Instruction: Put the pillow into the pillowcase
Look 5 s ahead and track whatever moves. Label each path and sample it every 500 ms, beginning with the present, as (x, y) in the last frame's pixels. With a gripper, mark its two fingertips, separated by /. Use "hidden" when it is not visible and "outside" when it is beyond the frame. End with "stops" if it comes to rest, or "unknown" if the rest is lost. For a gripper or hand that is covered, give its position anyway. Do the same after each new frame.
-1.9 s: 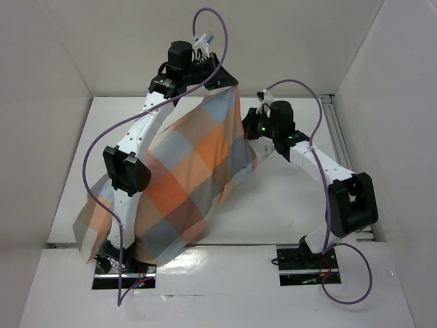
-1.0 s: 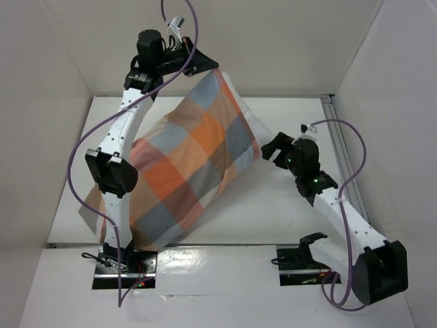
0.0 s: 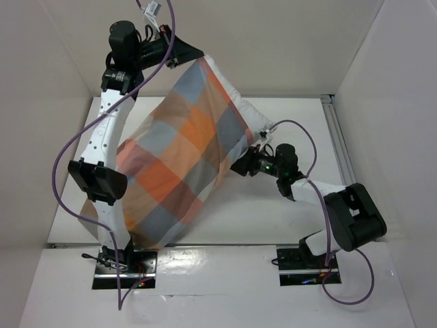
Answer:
checkered pillowcase: (175, 154) (184, 149) (201, 121) (205, 104) (204, 90) (196, 97) (198, 94) (199, 94) (198, 109) (208, 101) (213, 95)
white pillow: (187, 146) (196, 135) (201, 103) (206, 87) (205, 75) (198, 84) (197, 79) (198, 79) (199, 96) (208, 88) (212, 83)
robot's left gripper: (204, 52)/(204, 52) (193, 49)/(193, 49) (145, 17)/(145, 17) (121, 11)/(121, 11) outside (109, 17)/(109, 17) (98, 10)/(98, 10) (117, 21)/(117, 21) (123, 19)/(123, 19) (150, 46)/(150, 46) outside
robot's right gripper: (227, 165)/(233, 163) (235, 150)/(235, 150) (243, 76)/(243, 76) (252, 65)/(252, 65) (277, 23)/(277, 23) (258, 53)/(258, 53) (248, 20)/(248, 20) (247, 46)/(247, 46) (252, 38)/(252, 38) (258, 68)/(258, 68) (280, 18)/(280, 18)

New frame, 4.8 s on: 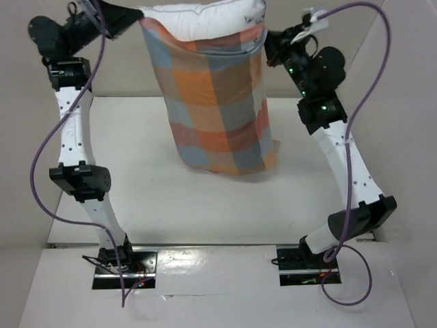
checkered pillowcase: (214, 96) (211, 93) (207, 90) (200, 105) (193, 128) (193, 128) (195, 127) (201, 124) (207, 124) (206, 130) (205, 123)
white pillow: (213, 83) (210, 82) (208, 80) (202, 95) (195, 120) (195, 120) (197, 119) (202, 116) (208, 116) (208, 120) (206, 115)
robot's left gripper: (141, 11)/(141, 11) (137, 25)/(137, 25) outside (154, 75)/(154, 75) (159, 69)/(159, 69) (157, 67)/(157, 67) (158, 67)/(158, 67) (155, 67)/(155, 67) (111, 54)/(126, 56) (115, 94)/(133, 87) (132, 83)/(139, 79)
robot's right gripper: (261, 30)/(261, 30) (264, 53)/(264, 53) (277, 12)/(277, 12) (260, 102)/(269, 100) (278, 90)/(292, 88) (260, 111)/(270, 109) (267, 109)/(267, 109) (287, 91)/(287, 91) (285, 82)/(285, 82) (281, 81)/(281, 81) (278, 66)/(278, 66)

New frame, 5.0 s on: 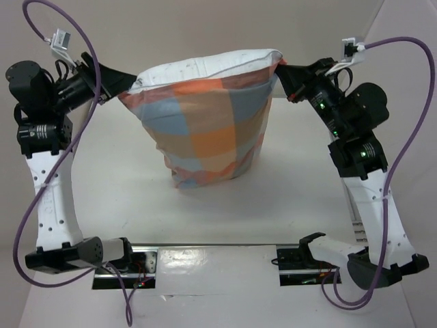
checkered pillowcase: (205, 123) (205, 116) (205, 112) (204, 111) (204, 111) (203, 111) (201, 111) (197, 107) (194, 101) (192, 94) (187, 93)
white pillow: (206, 115) (205, 110) (205, 106) (204, 106) (204, 105) (203, 105) (202, 106) (201, 106) hidden hidden hidden
robot's left gripper: (132, 81)/(138, 77) (104, 77)/(114, 69) (105, 83)/(117, 82) (117, 93)/(123, 88) (124, 86)/(126, 84) (129, 83)/(130, 83) (126, 79)/(126, 79) (106, 69)/(106, 69) (84, 17)/(84, 17) (73, 3)/(73, 3) (71, 5)/(71, 5)
robot's right gripper: (277, 64)/(277, 64) (268, 59)/(268, 59) (267, 57)/(267, 57) (265, 57)/(265, 57) (264, 57)/(264, 57) (263, 57)/(263, 57) (263, 57)/(263, 57) (264, 57)/(264, 57) (284, 14)/(284, 14) outside (304, 2)/(304, 2)

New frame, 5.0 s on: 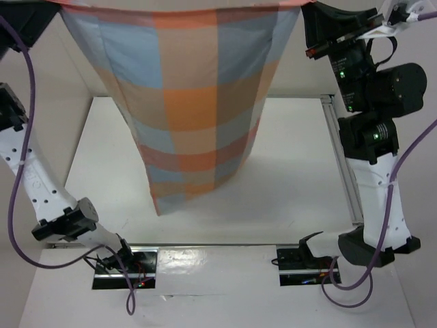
checkered pillowcase: (187, 93) (191, 92) (202, 99) (205, 99) (198, 97) (185, 101) (181, 112) (206, 130) (225, 146) (222, 160) (219, 174)
robot's left gripper: (58, 0)/(58, 0) (67, 15)/(67, 15) (118, 39)/(118, 39) (71, 1)/(71, 1) (130, 46)/(130, 46) (81, 15)/(81, 15) (112, 45)/(112, 45) (123, 44)/(123, 58) (158, 110)/(162, 106) (152, 162)/(170, 155) (140, 190)/(160, 181)
robot's right gripper: outside (290, 8)/(290, 8) (281, 41)/(281, 41) outside (266, 52)/(266, 52) (286, 10)/(286, 10) (271, 51)/(271, 51) (293, 80)/(293, 80) (288, 114)/(288, 114) (270, 115)/(270, 115) (268, 110)/(285, 120)

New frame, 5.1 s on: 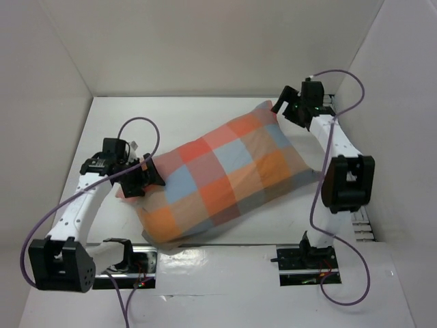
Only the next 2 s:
checkered pillowcase: (218, 176) (218, 165) (217, 153) stops
robot's left gripper: (146, 193)/(164, 184) (159, 157)/(159, 157) (151, 121)/(161, 114) (124, 96)/(144, 88) (135, 123)/(153, 117)
robot's right gripper: (273, 110)/(291, 120) (268, 131)/(287, 137) (267, 131)/(270, 132) (285, 100)/(308, 111) (308, 125)/(330, 139)

